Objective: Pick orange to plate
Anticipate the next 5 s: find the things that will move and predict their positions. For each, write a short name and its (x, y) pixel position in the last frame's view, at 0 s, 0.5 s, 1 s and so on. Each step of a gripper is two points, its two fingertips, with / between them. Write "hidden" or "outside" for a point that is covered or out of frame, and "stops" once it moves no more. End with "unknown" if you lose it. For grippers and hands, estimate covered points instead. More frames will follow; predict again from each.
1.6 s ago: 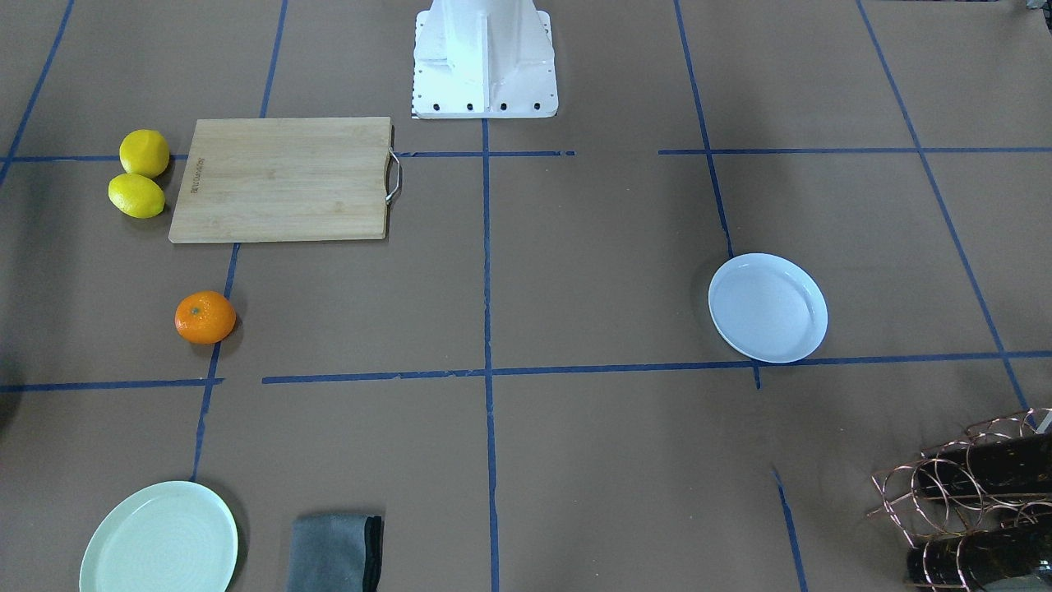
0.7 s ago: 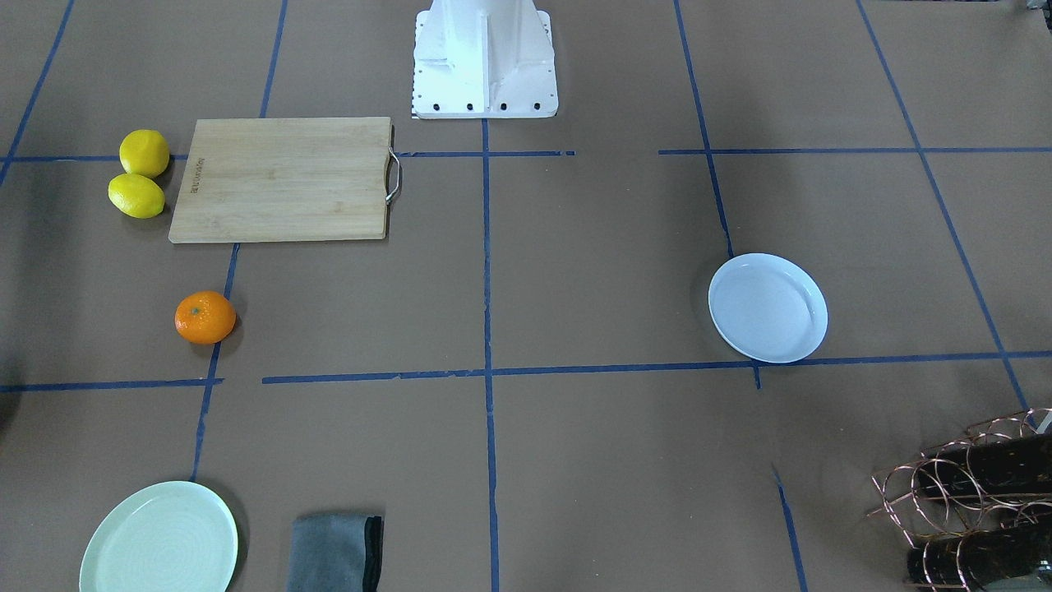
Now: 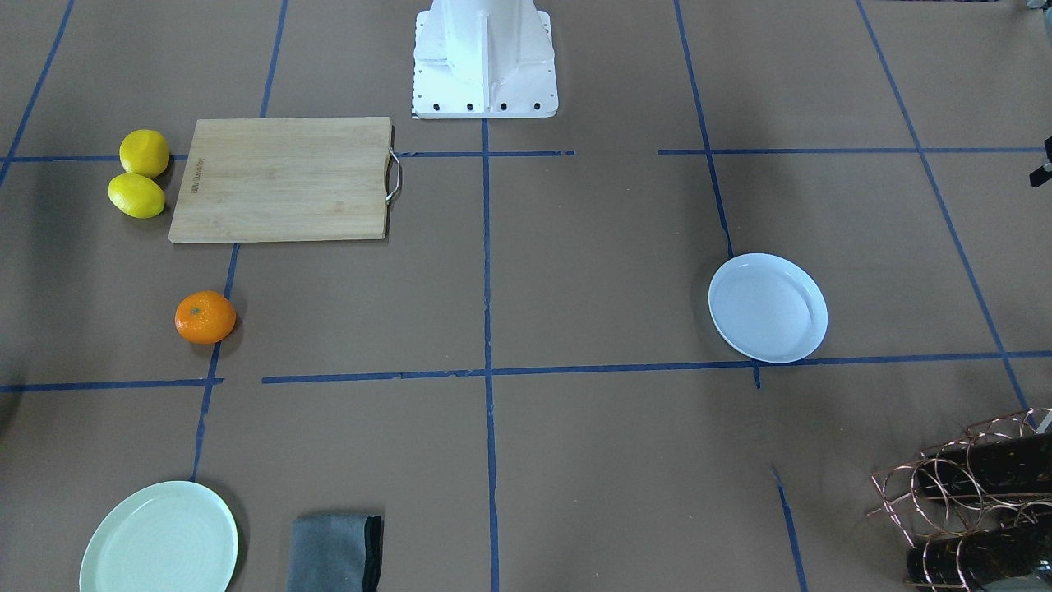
pale blue plate: (768, 307) (768, 307) (768, 307) (768, 307) (754, 309) (677, 302) (593, 294) (523, 287) (478, 283) stops
robot's left gripper: outside/(1042, 183) (962, 242)/(910, 223) (877, 282)/(827, 273) (840, 300)/(794, 297) (814, 306)/(794, 304) (759, 300)/(758, 300) (584, 267)/(583, 267) (533, 267)/(532, 267) (544, 265)/(530, 266) (551, 253)/(521, 253) (552, 252)/(522, 252)
robot's right gripper: outside outside outside outside outside outside outside outside outside (55, 273)/outside (177, 299)/(116, 311)

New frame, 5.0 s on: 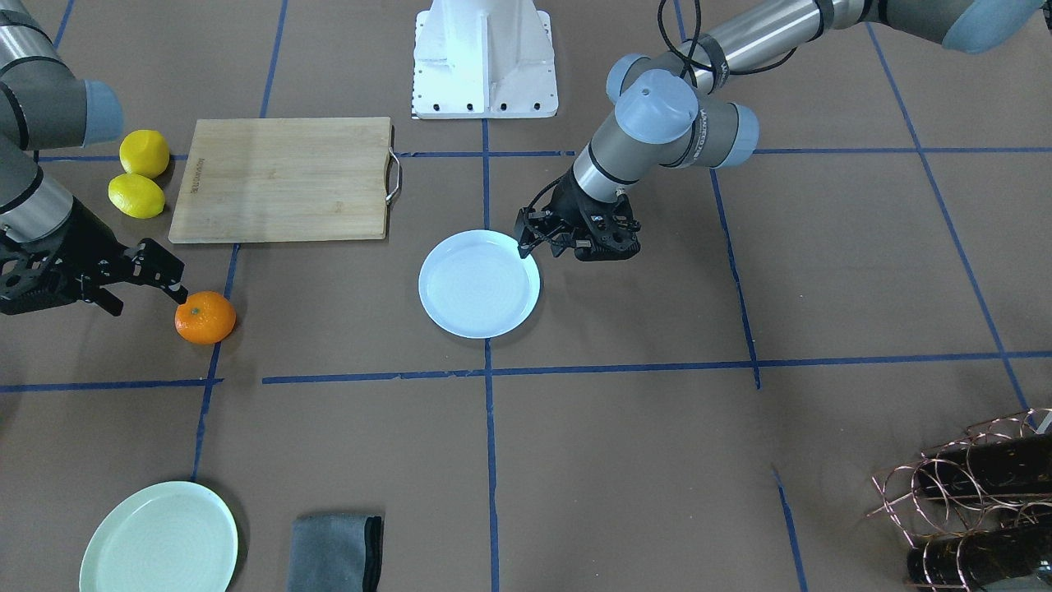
orange: (205, 317) (205, 317) (205, 317) (205, 317) (205, 317) (222, 316) (282, 306) (435, 274) (455, 273) (461, 275) (467, 276)
robot's left gripper: (553, 252)/(522, 252) (553, 252)/(522, 252) (555, 252)/(524, 252) (557, 251)/(525, 251) (557, 251)/(525, 251) (556, 250)/(524, 250) (559, 223)/(527, 220) (568, 197)/(532, 189) stops
robot's right gripper: (183, 300)/(123, 311) (221, 309)/(162, 317) (230, 310)/(171, 318) (236, 311)/(177, 318) (237, 316)/(178, 322) (239, 320)/(186, 326) (331, 302)/(280, 308) (469, 279)/(421, 281) (488, 277)/(442, 278) (492, 281)/(445, 283) (495, 284)/(448, 285)

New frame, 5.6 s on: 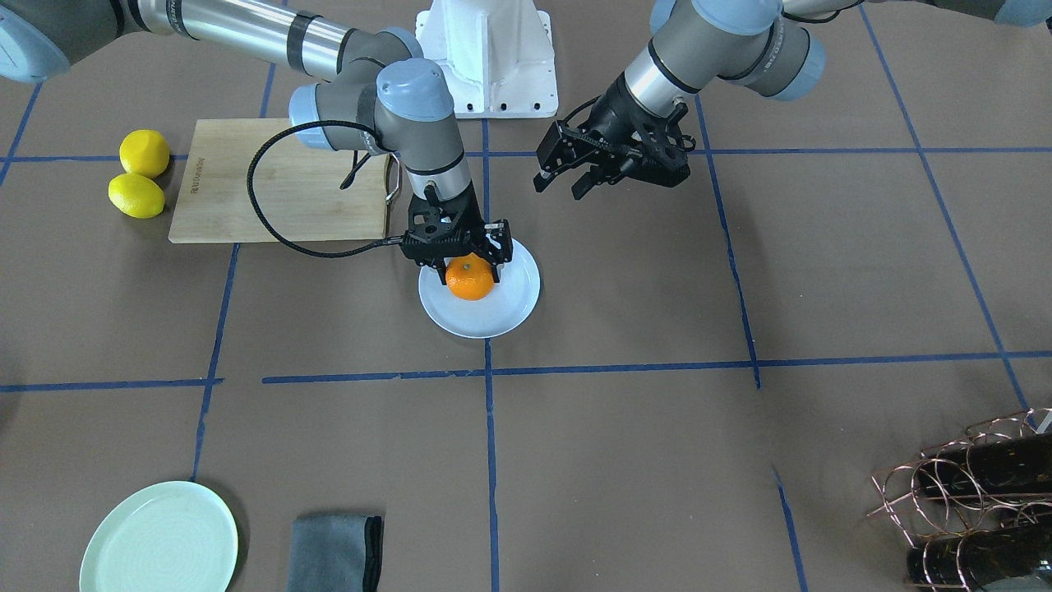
robot's left gripper: (572, 195)/(537, 188) (572, 195)/(537, 188) (578, 197)/(543, 190) (662, 215)/(626, 206) (868, 239)/(828, 226) (1038, 208)/(994, 191) outside outside outside outside outside
robot's right gripper: (499, 283)/(451, 284) (507, 278)/(452, 280) (481, 252)/(424, 257) (326, 237)/(266, 243) (57, 246)/outside outside outside outside outside outside outside

